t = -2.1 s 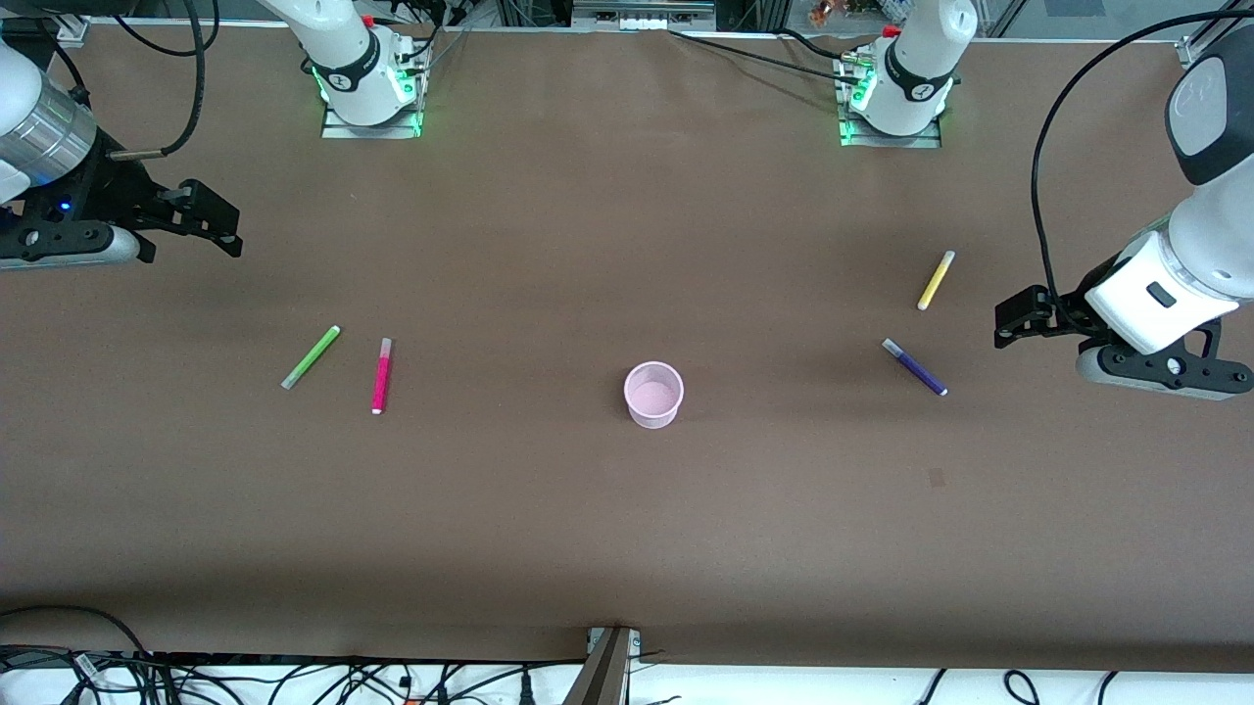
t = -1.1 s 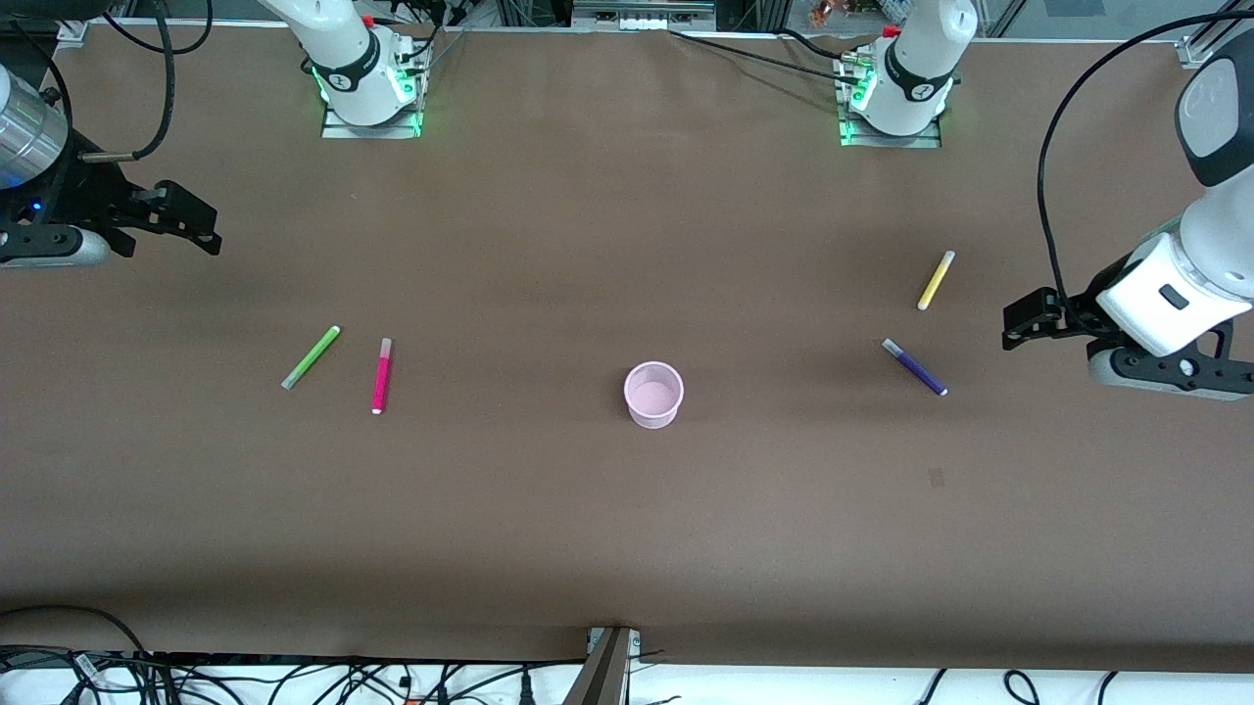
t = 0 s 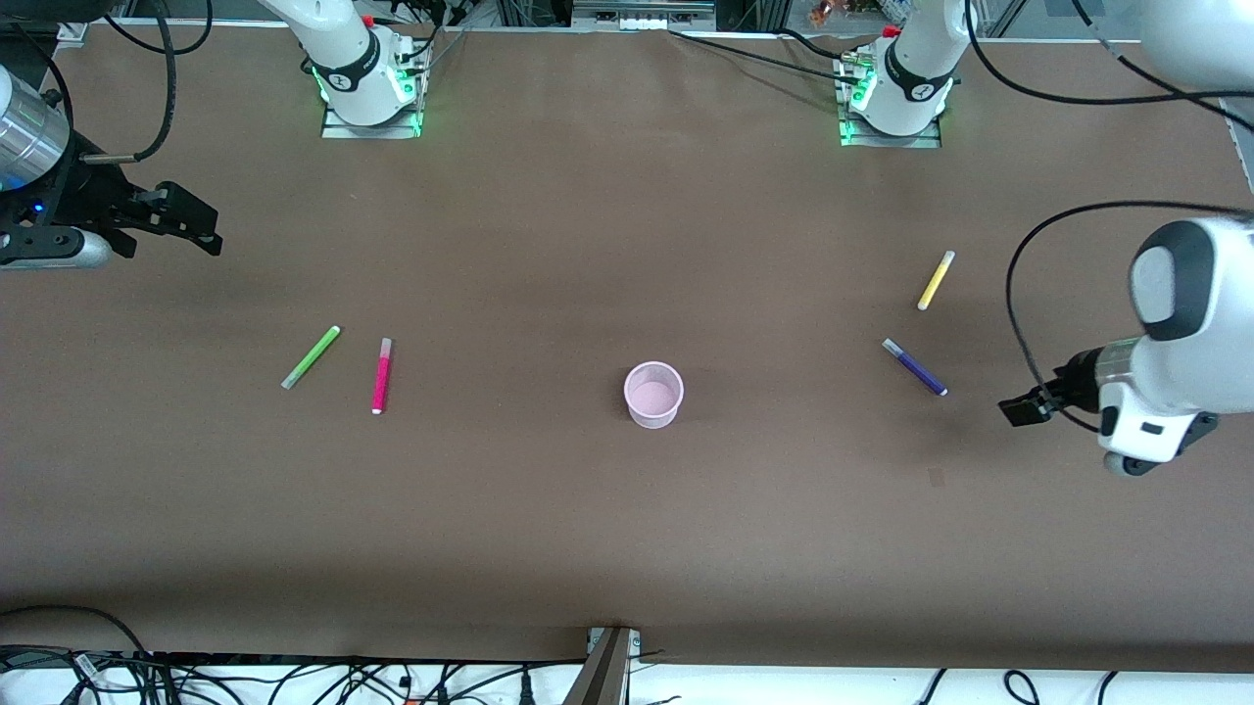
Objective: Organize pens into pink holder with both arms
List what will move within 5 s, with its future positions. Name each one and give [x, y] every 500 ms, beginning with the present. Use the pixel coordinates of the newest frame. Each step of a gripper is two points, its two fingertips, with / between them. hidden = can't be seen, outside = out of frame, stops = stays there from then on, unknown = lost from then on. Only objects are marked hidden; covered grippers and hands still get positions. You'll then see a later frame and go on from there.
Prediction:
purple pen: [915, 366] [915, 366] [915, 366] [915, 366] [915, 366] [915, 367] [908, 379] [897, 397] [864, 408] [791, 406] [718, 403]
robot's left gripper: [1002, 408]/[1053, 376] [957, 425]/[988, 383] [941, 417]/[966, 376] [928, 405]/[945, 375] [919, 406]/[934, 378] [920, 404]/[934, 381] [926, 396]/[931, 388] [939, 418]/[944, 410] [881, 436]/[885, 427] [785, 438]/[791, 429] [738, 422]/[744, 414]

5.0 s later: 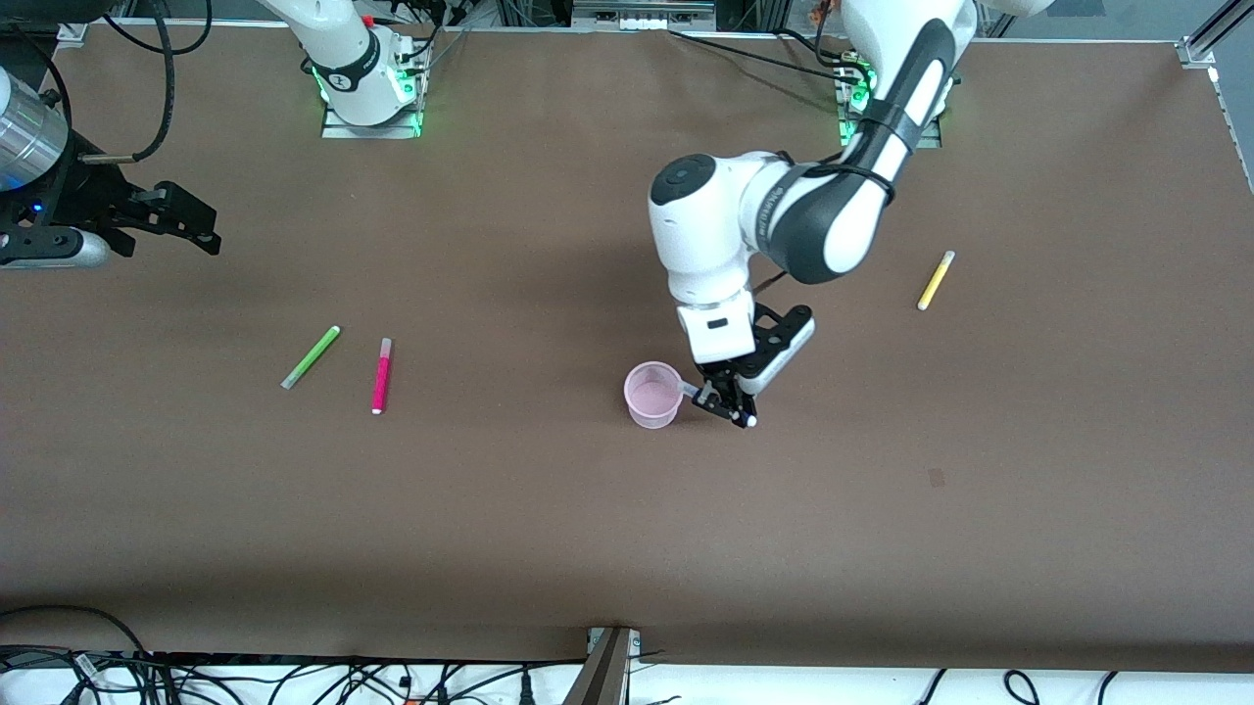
purple pen: [717, 403] [691, 394] [676, 400] [669, 399] [668, 398] [669, 400] [665, 400] stops
robot's left gripper: [737, 422]/[744, 414] [710, 409]/[717, 402] [695, 417]/[702, 410] [687, 414]/[695, 407] [686, 413]/[693, 406] [687, 414]/[695, 408] [675, 422]/[703, 396] [695, 446]/[738, 406] [800, 431]/[856, 389] [919, 414]/[989, 388] [987, 406]/[1062, 400]
robot's right gripper: [135, 249]/[213, 248] [130, 250]/[210, 249] [140, 272]/[218, 272] [161, 297]/[236, 297] [205, 318]/[275, 316] [280, 359]/[338, 360] [324, 382]/[372, 384] [345, 384]/[389, 385] [359, 377]/[393, 379] [365, 378]/[390, 379] [368, 382]/[385, 382]

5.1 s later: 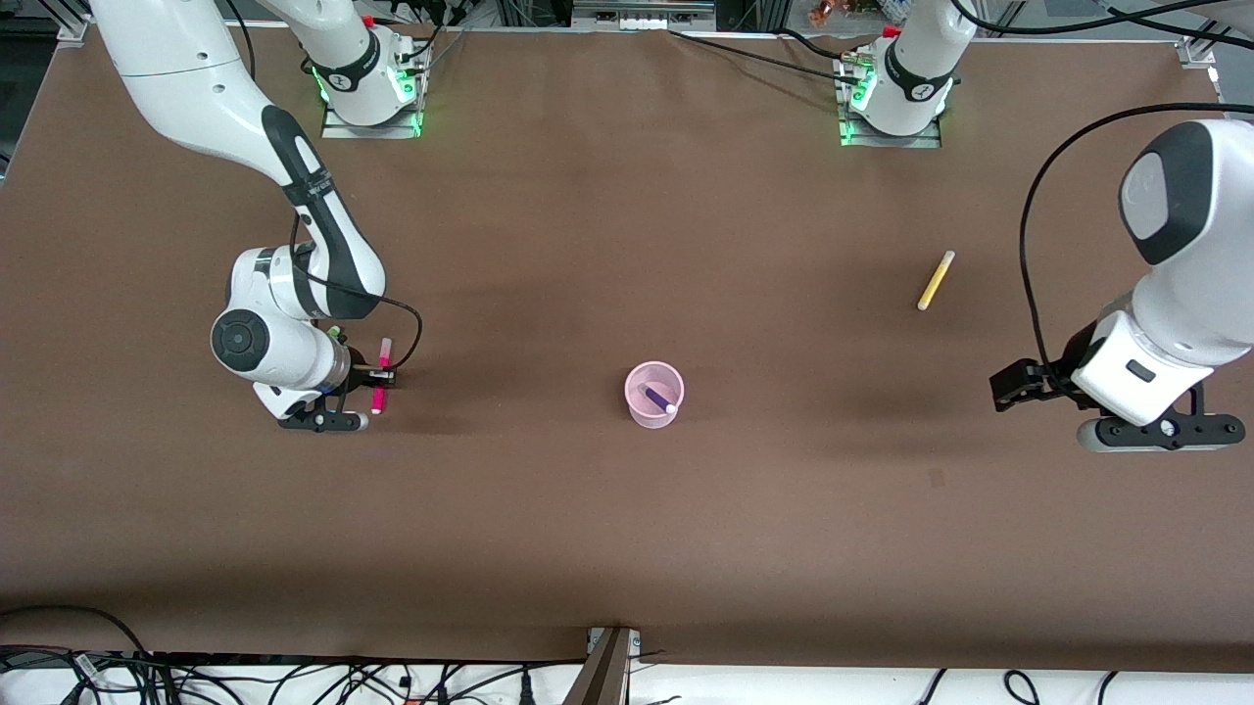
pink pen: [382, 376] [383, 378] [391, 387] [425, 394] [557, 398] [636, 386] [646, 400] [655, 414] [654, 408] stops
robot's left gripper: [998, 404]/[1073, 402] [1019, 395]/[1096, 400] [1019, 364]/[1095, 372] [1008, 325]/[1085, 336] [1008, 309]/[1085, 320] stops
robot's right gripper: [370, 382]/[384, 382] [376, 385]/[384, 385] [381, 392]/[391, 392] [402, 401]/[412, 399] [563, 401]/[574, 397] [631, 396]/[642, 393] [647, 420]/[658, 417] [651, 423]/[661, 421] [651, 419]/[672, 414] [614, 415]/[677, 405] [512, 376]/[580, 375]

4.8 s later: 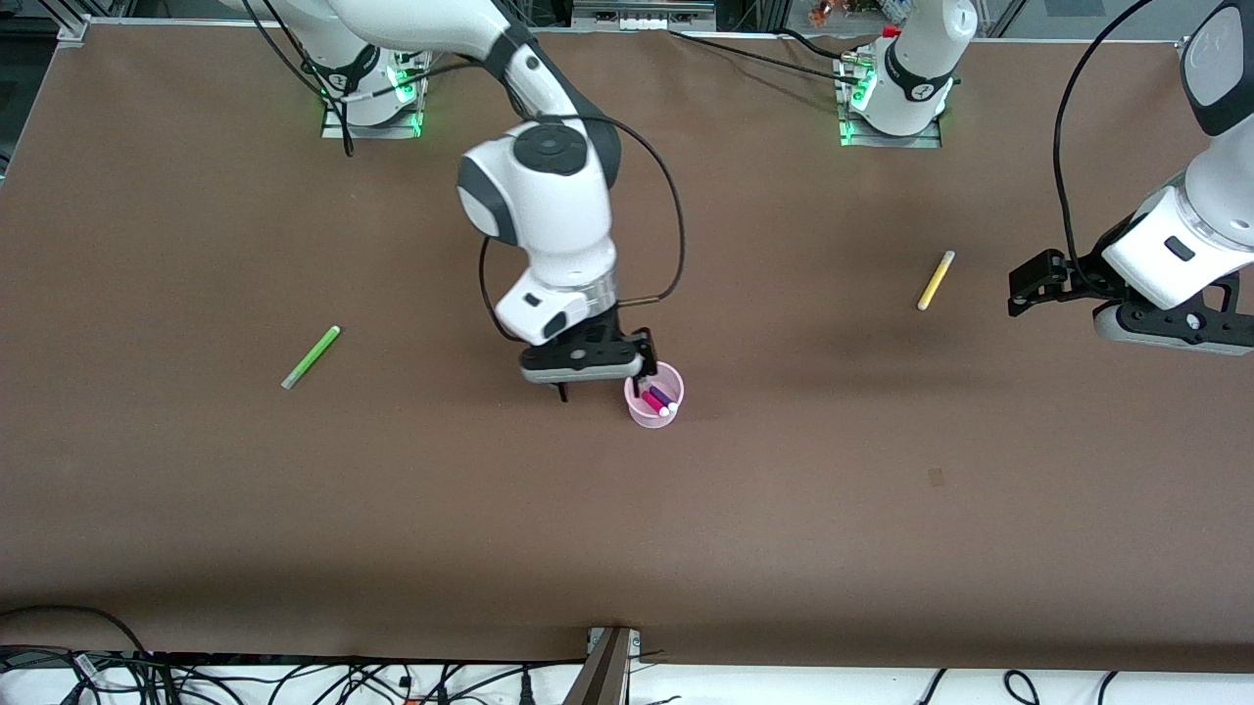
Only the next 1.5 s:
robot's right gripper: [568, 399]/[634, 395] [387, 331]/[459, 329] [187, 252]/[259, 239] [164, 232]/[240, 215]

